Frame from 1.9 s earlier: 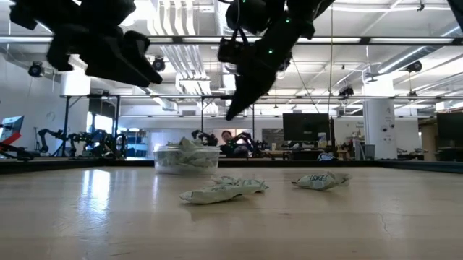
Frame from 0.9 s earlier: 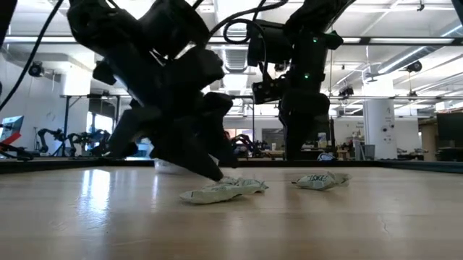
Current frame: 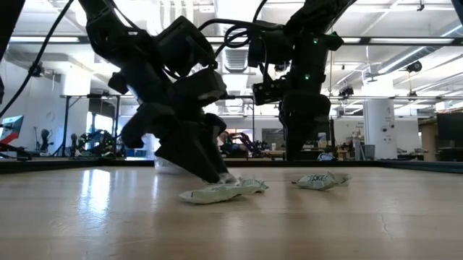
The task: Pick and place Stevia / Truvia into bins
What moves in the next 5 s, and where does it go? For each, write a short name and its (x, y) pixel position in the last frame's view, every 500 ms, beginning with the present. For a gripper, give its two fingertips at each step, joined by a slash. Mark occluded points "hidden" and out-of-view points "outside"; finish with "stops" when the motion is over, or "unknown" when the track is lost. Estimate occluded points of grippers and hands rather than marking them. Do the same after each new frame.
green sweetener packet: (223, 180) (218, 172) (215, 154) (195, 123) (176, 121) (171, 141) (166, 143) stops
robot's left gripper: (221, 179)/(214, 182) (217, 171)/(212, 172) (212, 157)/(212, 157) (195, 120)/(194, 120) (175, 118)/(175, 118) (174, 133)/(173, 136) (176, 124)/(174, 132) (161, 127)/(160, 136) (165, 120)/(165, 129) (161, 105)/(157, 108) (159, 114)/(155, 117)
robot's right gripper: (290, 160)/(289, 159) (290, 160)/(289, 159) (288, 161)/(288, 160) (289, 163)/(288, 163) (286, 164)/(285, 163) (285, 164)/(284, 164) (285, 165)/(284, 164) (284, 165)/(284, 164) (286, 165)/(285, 164) (313, 163)/(311, 165) (317, 169)/(314, 169)

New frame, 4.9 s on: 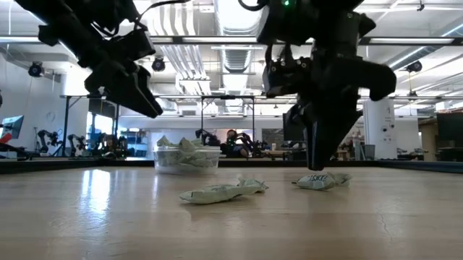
green sweetener packet: (337, 179) (336, 180) (297, 151) (257, 123) (217, 95) (195, 108) (174, 122) (173, 138) (175, 145) stops
robot's left gripper: (159, 112)/(155, 115) (159, 115)/(154, 118) (159, 115)/(154, 118) (159, 115)/(154, 119) (159, 116)/(154, 119) (147, 120)/(141, 123) (133, 100)/(128, 101) (129, 101)/(124, 101) stops
robot's right gripper: (319, 169)/(315, 169) (318, 177)/(314, 177) (325, 185)/(319, 183) (311, 172)/(311, 172) (214, 96)/(214, 95) (186, 104)/(186, 104) (171, 117)/(171, 116) (167, 138)/(168, 138) (173, 144)/(173, 144) (172, 144)/(174, 144) (187, 125)/(190, 125)

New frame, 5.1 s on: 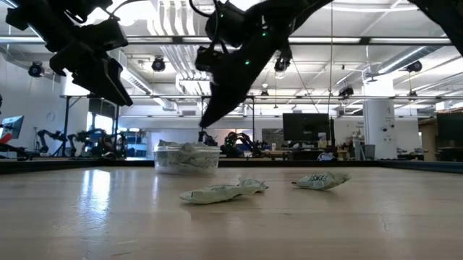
green sweetener packet: (321, 181) (321, 181) (321, 181) (328, 182) (334, 181) (315, 181) (307, 181) (303, 181) (303, 181) (301, 179) (261, 141)
robot's left gripper: (129, 103)/(124, 104) (129, 106)/(123, 107) (132, 117)/(124, 117) (152, 135)/(137, 132) (166, 135)/(150, 132) (163, 113)/(141, 108) (160, 110)/(137, 104) (160, 110)/(137, 105) (160, 110)/(137, 105) (160, 110)/(137, 105) (156, 115)/(132, 110)
robot's right gripper: (200, 126)/(201, 127) (243, 143)/(235, 146) (282, 158)/(274, 162) (311, 162)/(307, 163) (341, 189)/(334, 188) (309, 177)/(305, 175) (309, 152)/(303, 150) (318, 178)/(307, 173) (322, 182)/(309, 176) (315, 181)/(312, 178) (282, 150)/(282, 150)

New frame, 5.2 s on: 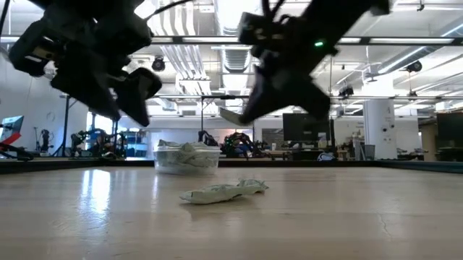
green sweetener packet: (234, 117) (216, 127) (202, 136) (203, 141) (203, 148) stops
robot's left gripper: (147, 121)/(122, 117) (108, 131)/(90, 129) (110, 104)/(95, 100) (110, 104)/(96, 98) (111, 105)/(97, 100) (113, 106)/(98, 101) (113, 105)/(99, 100) (150, 97)/(128, 90) (196, 119)/(170, 116) (216, 139)/(174, 142) (238, 145)/(195, 149)
robot's right gripper: (246, 122)/(246, 122) (205, 115)/(205, 115) (205, 138)/(205, 138) (208, 142)/(208, 141) (203, 133)/(204, 132) (206, 144)/(206, 143) (199, 135)/(199, 134) (254, 128)/(253, 128) (304, 146)/(302, 145) (318, 158)/(315, 157) (319, 159)/(316, 158)

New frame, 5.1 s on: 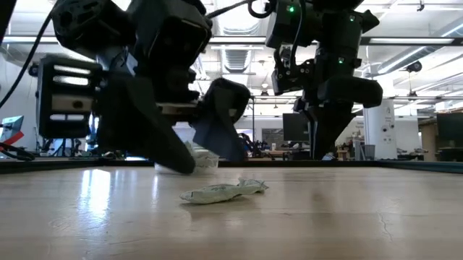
green sweetener packet: (218, 194) (211, 192) (205, 190) (197, 189) (188, 187) (179, 185) (172, 179) (173, 150) (176, 123) (177, 130) (174, 147)
robot's left gripper: (238, 154)/(195, 160) (241, 180)/(199, 192) (228, 192)/(191, 201) (207, 184)/(181, 189) (198, 181)/(175, 188) (193, 183)/(175, 189) (181, 188)/(180, 188) (181, 152)/(181, 152) (185, 115)/(185, 115) (185, 128)/(185, 128) (182, 144)/(182, 144)
robot's right gripper: (318, 159)/(316, 158) (315, 159)/(313, 158) (315, 158)/(313, 158) (314, 159)/(312, 158) (312, 158)/(310, 158) (312, 158)/(310, 157) (311, 158)/(309, 157) (307, 157)/(305, 156) (301, 155)/(299, 155) (295, 154)/(294, 153) (293, 153)/(291, 152)

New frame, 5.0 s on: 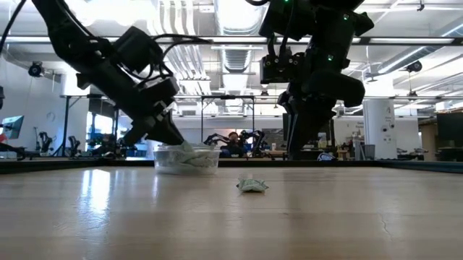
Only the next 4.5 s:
robot's left gripper: (182, 144)/(182, 144) (182, 145)/(182, 145) (182, 141)/(181, 148) (185, 121)/(185, 128) (167, 100)/(165, 102) (158, 82)/(154, 81) (159, 88)/(154, 88) stops
robot's right gripper: (293, 153)/(291, 152) (293, 153)/(291, 152) (292, 152)/(290, 152) (290, 152)/(288, 151) (265, 138)/(262, 139) (262, 142)/(257, 143) (251, 171)/(246, 171) (248, 173)/(238, 172) (248, 176)/(237, 175) (251, 182)/(243, 181)

